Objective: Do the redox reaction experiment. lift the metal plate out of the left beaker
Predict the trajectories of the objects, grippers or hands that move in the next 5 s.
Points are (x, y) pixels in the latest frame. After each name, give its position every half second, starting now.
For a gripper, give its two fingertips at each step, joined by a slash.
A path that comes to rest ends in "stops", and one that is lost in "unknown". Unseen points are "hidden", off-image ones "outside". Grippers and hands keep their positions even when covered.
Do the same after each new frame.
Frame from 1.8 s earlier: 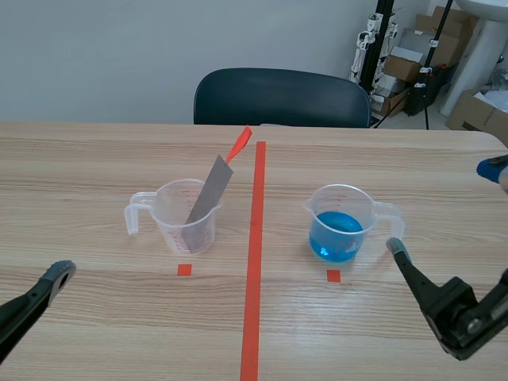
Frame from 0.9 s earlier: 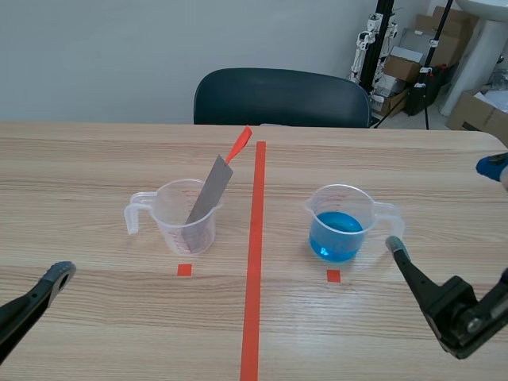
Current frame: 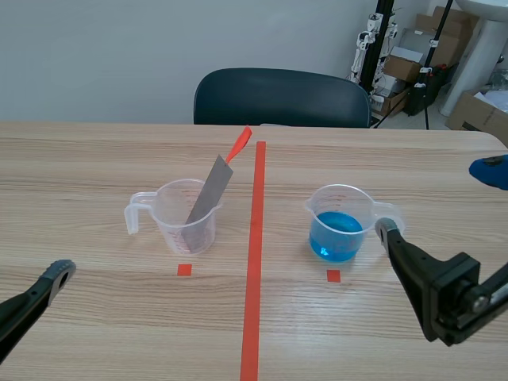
robot's left gripper: outside/(60, 261) outside/(58, 267) outside/(51, 314) (19, 303)/(65, 347) (52, 300)/(96, 344) (66, 291)/(110, 343) (54, 284)/(105, 329) (58, 285)/(109, 329) (54, 280)/(106, 325) (46, 274)/(99, 313) (46, 273)/(100, 312)
robot's right gripper: (396, 225)/(486, 173) (417, 181)/(498, 169) (387, 135)/(450, 131) (362, 126)/(415, 126) (306, 117)/(362, 117) (279, 129)/(332, 138) (274, 115)/(327, 127) (239, 127)/(296, 138) (227, 119)/(286, 128) (211, 127)/(270, 137) (207, 142)/(255, 148)

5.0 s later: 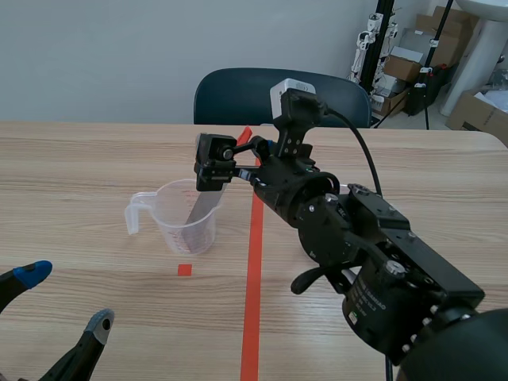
metal plate with red tab: (210, 196) (210, 196) (210, 196) (210, 196) (210, 196) (210, 196) (209, 196) (208, 197) (207, 197) (203, 195) (201, 183)
robot's right gripper: (207, 142)/(255, 148) (220, 138)/(268, 145) (223, 131)/(266, 138) (225, 119)/(269, 126) (221, 122)/(264, 130) (223, 131)/(258, 137) (233, 134)/(248, 136) (240, 135)/(242, 136) (238, 137)/(240, 137) (224, 131)/(227, 130) (201, 118)/(203, 118)

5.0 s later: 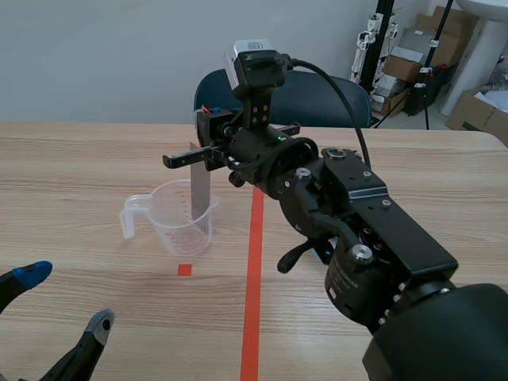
metal plate with red tab: (201, 183) (188, 190) (179, 169) (176, 175) (171, 175) (161, 156) (155, 128) (152, 110) (153, 103) (158, 106) (161, 113)
robot's right gripper: (201, 118)/(203, 118) (177, 127)/(179, 126) (170, 104)/(173, 103) (170, 106)/(172, 106) (153, 121)/(155, 120) (140, 67)/(143, 66) (140, 36)/(143, 36) (136, 24)/(139, 24) outside (147, 9)/(151, 9) (149, 15)/(152, 15)

